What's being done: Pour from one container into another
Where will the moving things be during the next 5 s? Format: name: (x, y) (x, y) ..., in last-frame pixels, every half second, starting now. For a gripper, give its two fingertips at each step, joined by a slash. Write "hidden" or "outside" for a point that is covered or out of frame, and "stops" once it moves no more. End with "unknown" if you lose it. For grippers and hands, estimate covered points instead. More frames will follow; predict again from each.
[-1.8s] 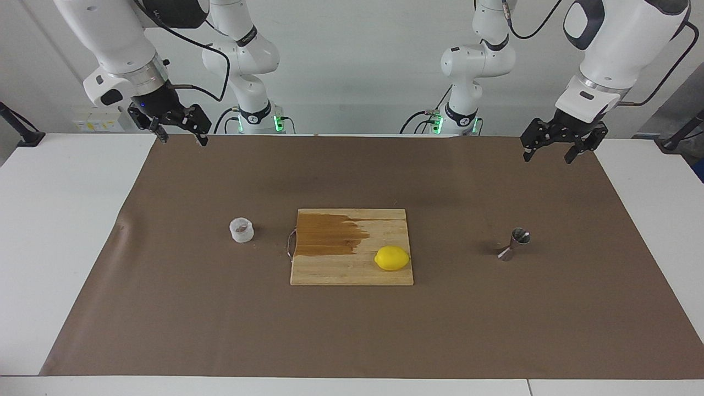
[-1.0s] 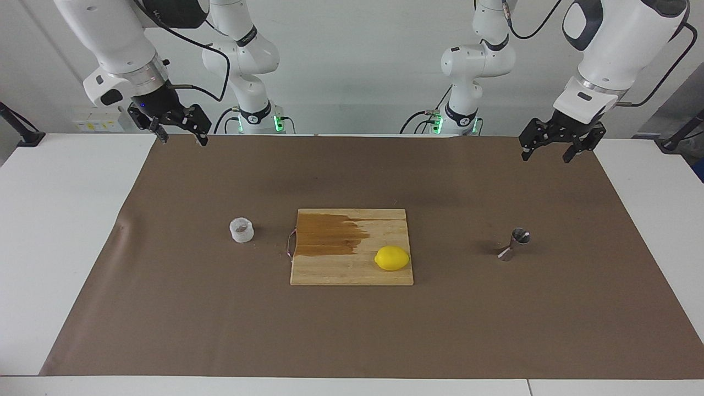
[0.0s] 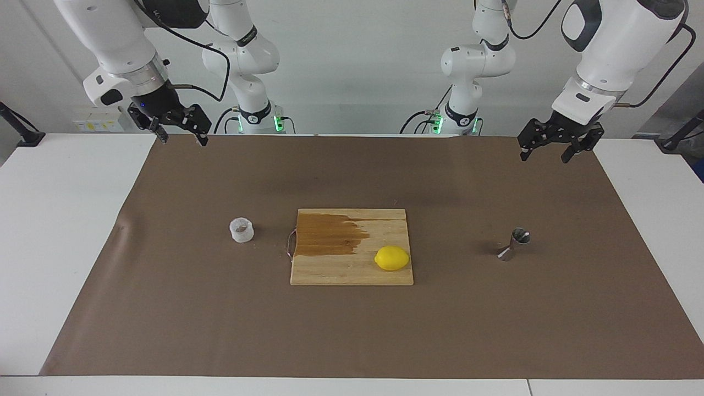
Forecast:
robot's left gripper: (526, 158)/(564, 159) (517, 168)/(547, 166) (505, 197)/(520, 183) (502, 208)/(507, 185) (519, 226)/(516, 201) (527, 236)/(519, 209) (525, 242)/(518, 215) (520, 247)/(513, 219) stops

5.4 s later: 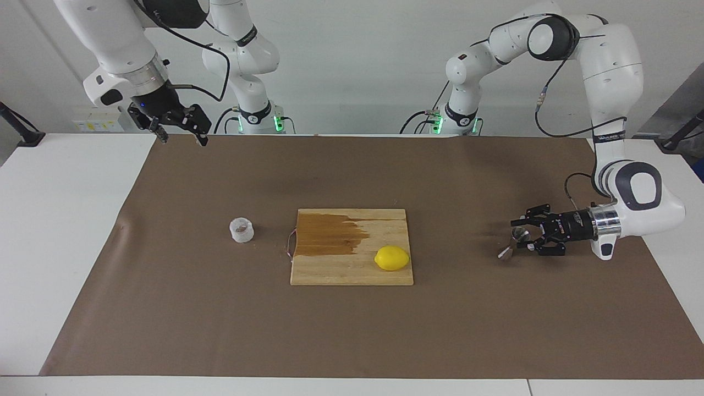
metal jigger: (513, 243) (512, 243) (511, 243) (502, 242) (454, 234) (404, 227) (358, 213) (345, 215) (333, 221) (330, 227) (330, 231)
robot's left gripper: (520, 246)/(514, 225) (518, 244)/(513, 229) (515, 244)/(511, 229) (496, 240)/(493, 224) (456, 235)/(454, 218) (404, 228)/(402, 210) (358, 215)/(352, 199) (342, 213)/(334, 198) (332, 226)/(325, 211) (327, 232)/(320, 217) (328, 235)/(322, 220)

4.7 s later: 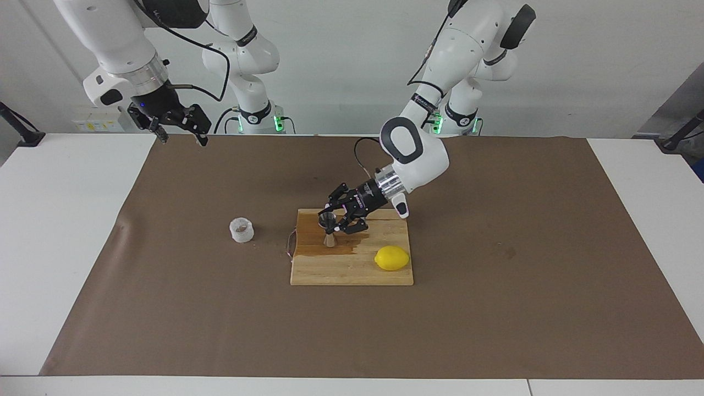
small white cup: (242, 230) (242, 230) (242, 230) (242, 230) (242, 230) (242, 230) (242, 230) (242, 230) (247, 226) (279, 216) (307, 207)
robot's left gripper: (327, 233)/(321, 218) (328, 235)/(322, 220) (329, 236)/(322, 218) (329, 236)/(321, 211) (320, 218)/(316, 194) (344, 217)/(344, 196) (359, 210)/(368, 195) (380, 205)/(399, 195) (397, 204)/(424, 196) (431, 197)/(465, 198) (496, 178)/(533, 179)
robot's right gripper: (167, 140)/(204, 143) (152, 144)/(190, 134) (147, 174)/(176, 151) (188, 212)/(202, 186) (211, 232)/(222, 207) (231, 242)/(240, 218) (240, 244)/(248, 220) (249, 239)/(252, 225) (254, 241)/(259, 226) (284, 233)/(291, 218) (301, 221)/(310, 207)

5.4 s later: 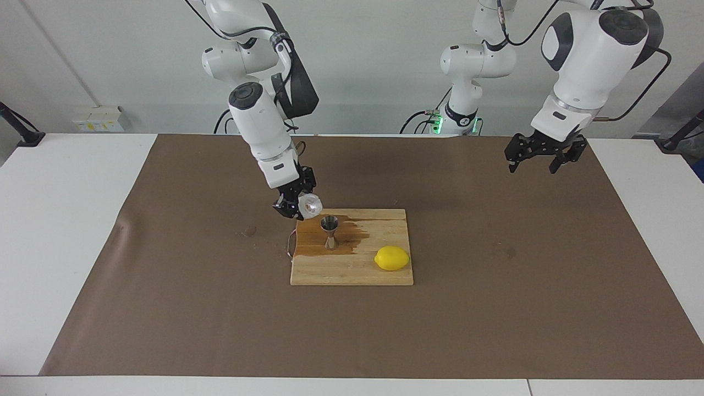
small white cup: (309, 206) (308, 205) (304, 206) (309, 211) (314, 213) (316, 213) (317, 213) (317, 213) (319, 212) stops

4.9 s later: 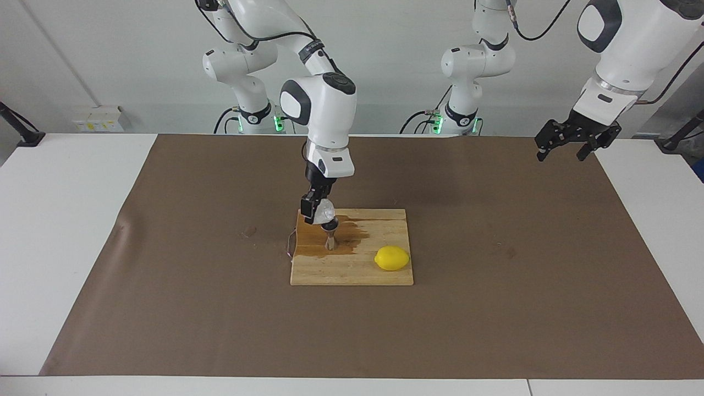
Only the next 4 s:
small white cup: (323, 211) (323, 209) (315, 208) (244, 225) (238, 226) stops
robot's right gripper: (309, 223)/(317, 213) (303, 222)/(311, 210) (261, 236)/(267, 221) (242, 240)/(248, 226) (238, 239)/(243, 227) (233, 243)/(243, 221) (228, 232)/(241, 208) (209, 206)/(232, 184) (217, 186)/(249, 180)

